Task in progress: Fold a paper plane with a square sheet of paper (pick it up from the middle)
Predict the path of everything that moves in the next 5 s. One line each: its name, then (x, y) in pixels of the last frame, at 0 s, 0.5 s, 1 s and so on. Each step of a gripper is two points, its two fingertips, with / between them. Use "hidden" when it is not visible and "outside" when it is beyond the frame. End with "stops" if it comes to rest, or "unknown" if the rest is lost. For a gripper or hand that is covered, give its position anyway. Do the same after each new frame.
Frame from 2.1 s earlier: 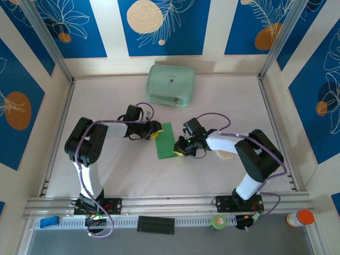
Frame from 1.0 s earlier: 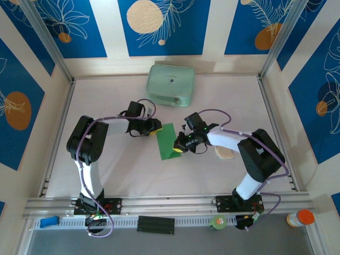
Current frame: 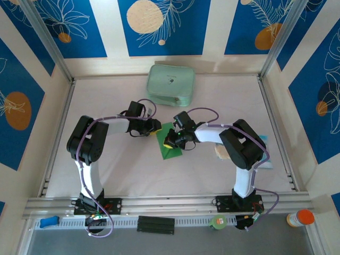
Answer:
robot's left gripper: (157, 132)/(161, 129) (157, 132)/(161, 129) (157, 132)/(161, 129) (157, 132)/(161, 129) (157, 132)/(161, 129) (149, 125)/(154, 121) (154, 136)/(157, 134) (161, 143)/(161, 143) stops
robot's right gripper: (166, 145)/(166, 145) (165, 144)/(165, 144) (165, 143)/(165, 143) (166, 144)/(166, 144) (165, 144)/(166, 144) (161, 141)/(166, 144) (165, 144)/(165, 144) (165, 144)/(165, 144) (165, 144)/(165, 144) (168, 139)/(168, 139) (172, 141)/(172, 141)

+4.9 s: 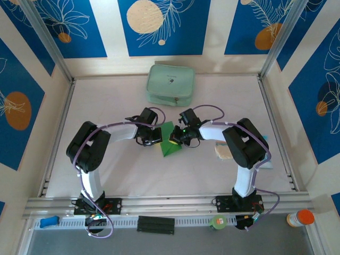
robot's left gripper: (161, 142)/(161, 142) (162, 139)/(162, 139) (166, 146)/(166, 146) (166, 151)/(166, 151) (165, 152)/(165, 152) (165, 152)/(165, 152) (165, 152)/(165, 152) (165, 152)/(165, 152) (158, 160)/(158, 160) (163, 150)/(163, 150) (162, 152)/(162, 152)

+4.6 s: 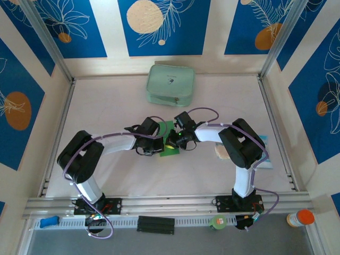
robot's left gripper: (163, 151)/(163, 151) (162, 152)/(162, 152) (162, 151)/(162, 151) (162, 152)/(162, 152) (162, 152)/(162, 152) (162, 150)/(164, 149) (165, 139)/(168, 138) (163, 137)/(165, 137) (160, 142)/(161, 141) stops
robot's right gripper: (167, 145)/(167, 145) (169, 144)/(169, 144) (181, 134)/(181, 134) (173, 137)/(173, 137) (176, 134)/(176, 134) (182, 127)/(184, 128) (181, 138)/(186, 142) (177, 140)/(181, 145) (174, 140)/(177, 143) (171, 140)/(174, 142) (169, 140)/(170, 141)

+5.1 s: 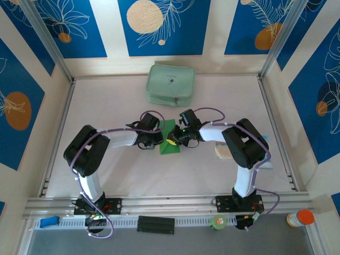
green folded paper: (168, 137) (166, 130) (164, 126) (163, 122) (161, 118) hidden hidden (142, 132) (143, 133) (145, 133) (152, 136)
robot's left gripper: (160, 141)/(161, 141) (147, 134)/(155, 128) (152, 134)/(159, 125) (156, 129)/(160, 125) (157, 128)/(158, 128) (140, 127)/(141, 127) (138, 131)/(139, 132) (150, 137)/(160, 139) (121, 133)/(136, 126) (114, 133)/(129, 124) (124, 135)/(137, 127)
robot's right gripper: (168, 140)/(170, 141) (167, 134)/(167, 134) (163, 122)/(163, 122) (163, 122)/(163, 122) (167, 120)/(169, 123) (186, 118)/(193, 123) (197, 122)/(205, 127) (198, 125)/(206, 130) (165, 133)/(171, 134) (145, 136)/(150, 137) (159, 144)/(163, 144)

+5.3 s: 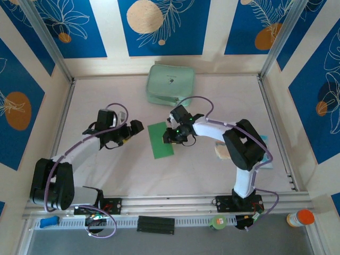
robot's left gripper: (131, 137)/(143, 129) (142, 148)/(153, 138) (150, 153)/(158, 146) (150, 154)/(157, 149) (155, 151)/(160, 146) (154, 146)/(158, 142) (154, 144)/(157, 142) stops
robot's right gripper: (166, 142)/(170, 142) (163, 140)/(168, 141) (164, 141)/(167, 142) (165, 141)/(167, 142) (166, 141)/(167, 142) (166, 142)/(167, 142) (165, 141)/(168, 142) (169, 132)/(177, 132) (163, 148)/(171, 139) (157, 157)/(163, 145) (158, 152)/(162, 145)

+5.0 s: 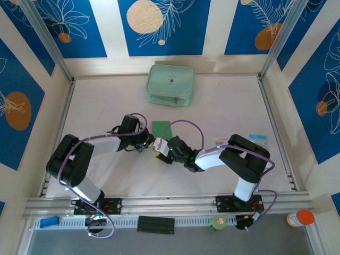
green folded paper: (163, 137) (159, 140) (160, 141) (161, 142) (162, 142) stops
robot's left gripper: (155, 141)/(155, 141) (148, 142)/(152, 139) (152, 135)/(155, 134) (154, 139)/(154, 138) (155, 139)/(156, 139) (156, 139)/(156, 139) (156, 139)/(156, 139) (154, 134)/(155, 134) (154, 137)/(154, 136) stops
robot's right gripper: (158, 152)/(162, 145) (160, 151)/(160, 151) (160, 153)/(160, 153) (159, 151)/(159, 151) (160, 149)/(160, 149) (163, 147)/(163, 147) (163, 147)/(163, 147) (162, 147)/(162, 147) (161, 149)/(161, 149) stops

